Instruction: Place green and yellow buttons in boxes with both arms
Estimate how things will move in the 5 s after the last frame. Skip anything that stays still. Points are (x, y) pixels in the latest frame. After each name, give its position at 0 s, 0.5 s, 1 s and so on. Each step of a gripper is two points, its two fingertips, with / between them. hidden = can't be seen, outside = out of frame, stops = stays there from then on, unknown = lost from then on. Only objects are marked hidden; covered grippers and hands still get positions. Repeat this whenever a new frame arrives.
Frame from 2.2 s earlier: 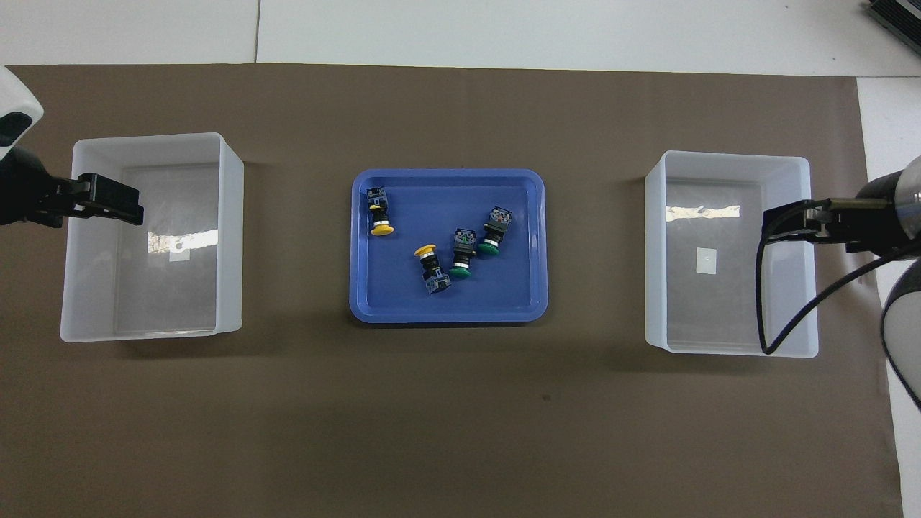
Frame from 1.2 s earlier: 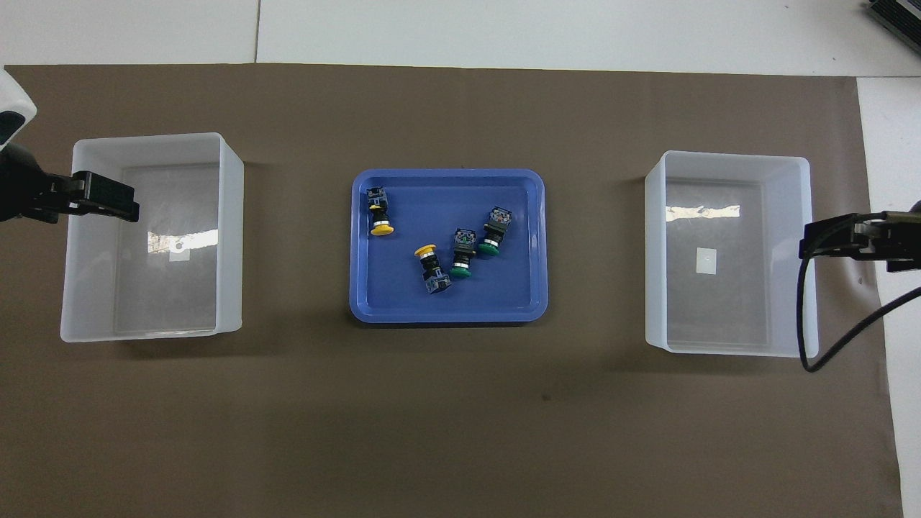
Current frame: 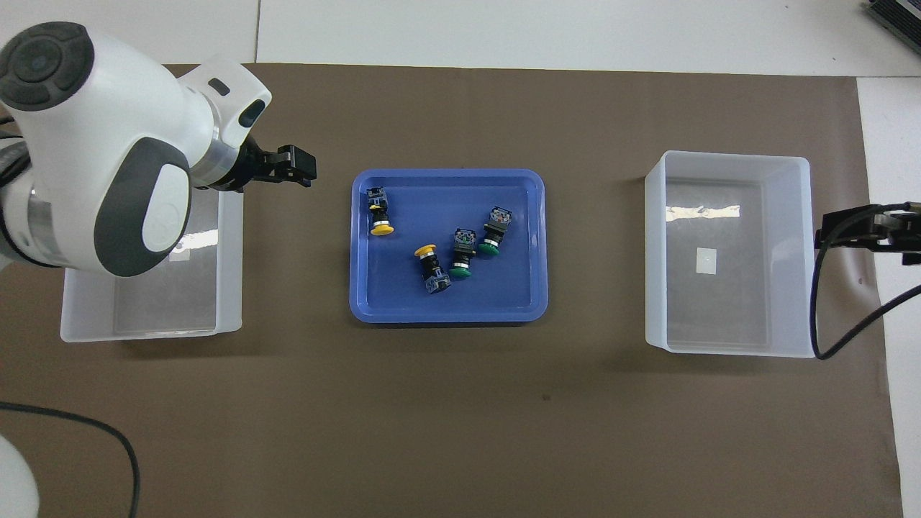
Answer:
yellow push button: (378, 211) (378, 211) (378, 211) (378, 211) (382, 211) (381, 205) (371, 194) (267, 160) (182, 165) (157, 191) (184, 206)
robot's left gripper: (313, 177)/(252, 184) (391, 188)/(339, 196) (394, 190)/(346, 198) (403, 204)/(362, 212) (408, 216)/(375, 223) (399, 217)/(380, 221) (386, 203)/(367, 207) (287, 164)/(265, 171) (159, 163)/(136, 165) (176, 209)/(155, 210) (201, 222)/(181, 222)
robot's right gripper: (906, 254)/(823, 239) (906, 254)/(823, 239) (907, 255)/(824, 240) (891, 257)/(809, 244) (791, 231)/(717, 229) (668, 212)/(607, 205) (586, 213)/(533, 204) (530, 216)/(479, 209) (520, 220)/(472, 212) (520, 227)/(475, 215) (512, 230)/(485, 222)

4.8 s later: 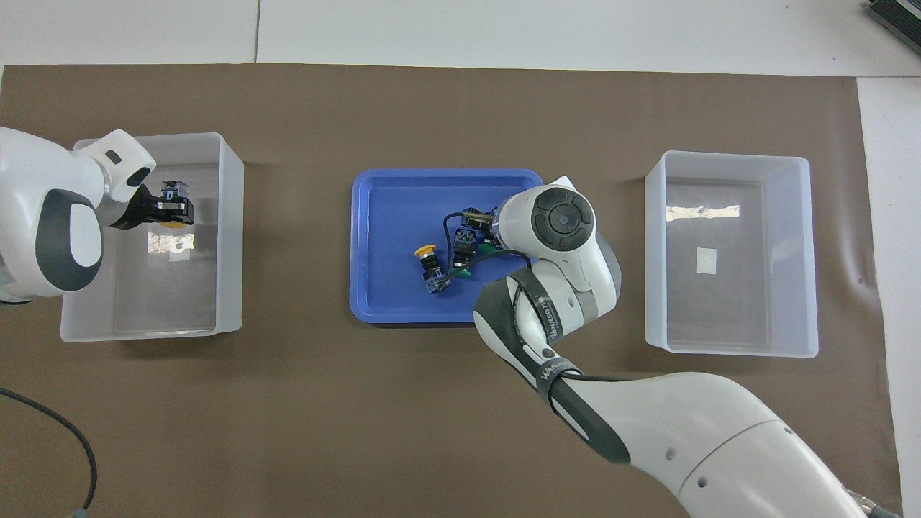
yellow push button: (174, 204) (200, 208) (202, 210) (203, 210) (203, 210) hidden (203, 210) (203, 210) (203, 210) (203, 210) hidden
yellow push button: (432, 269) (428, 268) (427, 268) (427, 268) (427, 268) (427, 268) (427, 268) (427, 268) (427, 264) (404, 238) (303, 194)
green push button: (495, 232) (499, 232) (561, 202) (722, 202) (744, 231) (721, 244) (714, 246) stops
robot's left gripper: (188, 216)/(168, 217) (216, 219)/(197, 219) (218, 218)/(189, 217) (188, 180)/(139, 176) (272, 173)/(228, 175) (374, 193)/(336, 206) (428, 233)/(397, 251) (440, 255)/(411, 272) (434, 258)/(420, 267) (420, 229)/(405, 238) (308, 175)/(290, 184)
robot's right gripper: (519, 233)/(477, 222) (508, 229)/(487, 223) (565, 199)/(540, 189) (741, 188)/(713, 186) (746, 227)/(722, 228) (732, 239)/(706, 238) (762, 215)/(709, 215) (805, 204)/(741, 202) (876, 228)/(798, 226) (878, 232)/(798, 226) (709, 216)/(639, 209)

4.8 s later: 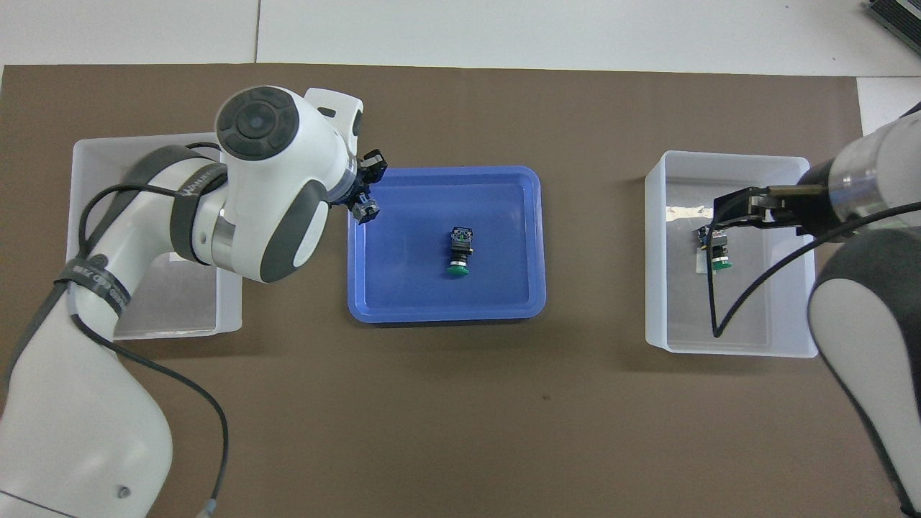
yellow push button: (360, 197) (215, 190) (131, 197) (138, 216) (154, 226) stops
green push button: (460, 252) (460, 252) (460, 252) hidden hidden (513, 237) (694, 219) (712, 263) (699, 282) stops
robot's left gripper: (365, 187)/(348, 197) (218, 173)/(198, 178) (125, 189)/(106, 189) (157, 212)/(139, 212) (168, 220)/(151, 220) (174, 208)/(132, 206) (151, 187)/(101, 184) (113, 198)/(48, 191) (138, 235)/(71, 227) (150, 251)/(76, 243) (129, 233)/(50, 228)
robot's right gripper: (797, 226)/(721, 221) (593, 212)/(533, 203) (506, 231)/(454, 223) (486, 245)/(437, 240) (474, 247)/(450, 244) (521, 227)/(497, 223) (716, 198)/(687, 198) (729, 255)/(705, 256) (727, 274)/(698, 274) (749, 257)/(695, 256) (800, 229)/(737, 223)

